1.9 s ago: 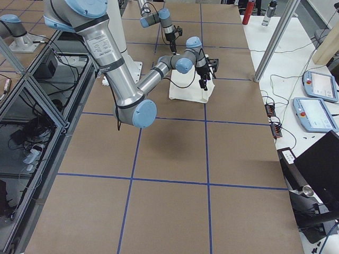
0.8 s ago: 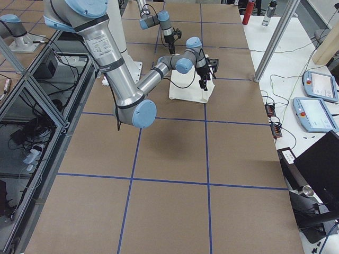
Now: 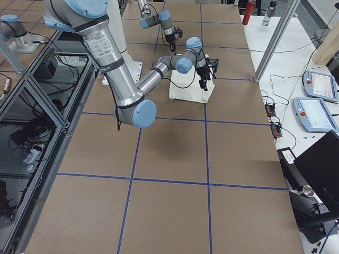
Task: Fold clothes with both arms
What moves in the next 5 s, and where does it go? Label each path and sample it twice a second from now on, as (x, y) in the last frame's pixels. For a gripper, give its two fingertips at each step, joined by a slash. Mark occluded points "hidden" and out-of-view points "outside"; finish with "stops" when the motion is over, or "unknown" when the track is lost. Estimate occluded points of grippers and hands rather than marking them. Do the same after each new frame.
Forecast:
cream cloth garment: (190, 77) (191, 74) (200, 67) (206, 64) (208, 64) stops
robot's left gripper: (176, 56)/(176, 56) (188, 49)/(188, 49) (209, 45)/(209, 45) (229, 47)/(229, 47) (232, 45)/(231, 48) (227, 39)/(225, 45) (226, 38)/(224, 44) stops
robot's right gripper: (209, 81)/(206, 91) (209, 81)/(206, 90) (209, 79)/(206, 88) (208, 75)/(206, 85) (206, 73)/(203, 83) (207, 66)/(202, 74) (204, 69)/(200, 75) (201, 73)/(198, 79) (200, 74)/(198, 78) (199, 76)/(198, 78) (197, 77)/(197, 77)

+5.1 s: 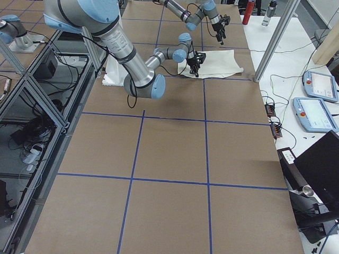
cream cloth garment: (209, 64) (203, 70) (198, 76) (194, 80) stops
robot's left gripper: (225, 39)/(222, 45) (224, 40)/(222, 46) (223, 40)/(220, 46) (219, 40)/(216, 46) (200, 37)/(198, 40) (192, 37)/(190, 39) (190, 38)/(189, 40) stops
robot's right gripper: (197, 77)/(197, 77) (190, 86)/(190, 86) (181, 91)/(181, 91) (178, 87)/(177, 92) (173, 82)/(172, 92) (163, 81)/(166, 89) (161, 83)/(163, 87) (163, 85)/(164, 87) (164, 87)/(164, 87) (164, 90)/(164, 90) (163, 94)/(163, 94)

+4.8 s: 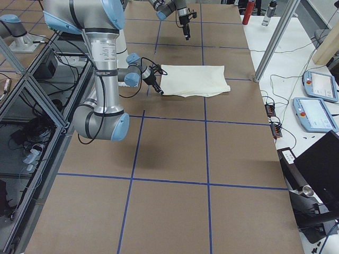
robot's left gripper: (189, 39)/(188, 41) (189, 39)/(188, 41) (183, 42)/(182, 44) (167, 52)/(170, 53) (163, 62)/(166, 62) (164, 64)/(167, 64) (163, 67)/(167, 66) (163, 68)/(167, 68) stops
robot's right gripper: (163, 93)/(163, 93) (162, 89)/(163, 93) (163, 73)/(164, 84) (169, 70)/(167, 82) (172, 69)/(169, 81) (172, 69)/(169, 81) (172, 69)/(169, 81) (172, 69)/(169, 81) (172, 70)/(169, 82) (172, 71)/(169, 83) (173, 76)/(168, 87)

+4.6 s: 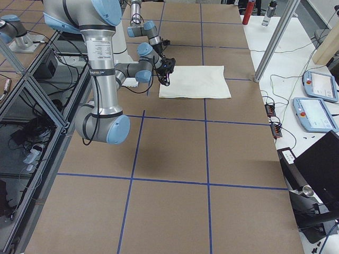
cream cloth garment: (194, 81) (194, 81) (194, 81) (194, 81) (194, 81) (194, 81) (194, 81) (195, 81) (193, 80) (187, 76) (180, 74)
robot's left gripper: (165, 69)/(165, 69) (164, 68)/(165, 68) (164, 68)/(165, 68) (165, 68)/(165, 68) (165, 68)/(165, 68) (165, 68)/(165, 68) (165, 67)/(165, 67) (164, 67)/(165, 67) (164, 67)/(164, 67) (163, 56)/(163, 56) (158, 43)/(158, 43)
robot's right gripper: (172, 72)/(169, 84) (173, 78)/(167, 87) (171, 83)/(165, 89) (167, 85)/(161, 91) (167, 88)/(161, 94) (167, 88)/(162, 94) (170, 86)/(165, 92) (170, 85)/(166, 89) (169, 86)/(168, 87) (167, 76)/(167, 77) (156, 63)/(156, 63)

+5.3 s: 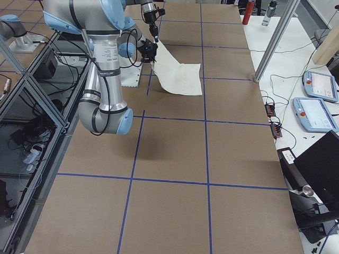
cream cloth garment: (175, 74) (178, 75) (182, 77) (183, 78) stops
robot's left gripper: (158, 44)/(158, 44) (170, 47)/(170, 48) (183, 52)/(183, 52) (192, 58)/(192, 58) (192, 60)/(193, 61) (192, 61)/(192, 61) (191, 59)/(192, 61) (189, 50)/(189, 54) stops
robot's right gripper: (157, 64)/(157, 64) (171, 69)/(170, 69) (182, 75)/(181, 75) (190, 80)/(190, 80) (192, 82)/(192, 82) (193, 83)/(193, 83) (195, 79)/(191, 84) (189, 72)/(184, 81) (183, 74)/(182, 83) (187, 79)/(186, 87) (202, 81)/(202, 88)

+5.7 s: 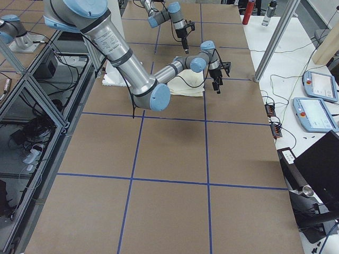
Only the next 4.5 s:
robot's left gripper: (187, 50)/(187, 54) (187, 47)/(186, 52) (186, 45)/(185, 49) (186, 45)/(185, 49) (186, 45)/(184, 49) (186, 45)/(184, 49) (186, 45)/(184, 49) (184, 47)/(183, 50) (184, 56)/(184, 58) (185, 60)/(185, 61)
robot's right gripper: (220, 82)/(218, 90) (206, 71)/(203, 80) (199, 74)/(194, 82) (198, 75)/(193, 83) (197, 78)/(194, 82) (199, 81)/(199, 81) (204, 85)/(204, 85) (210, 75)/(207, 81) (213, 70)/(209, 79) (213, 70)/(209, 80)

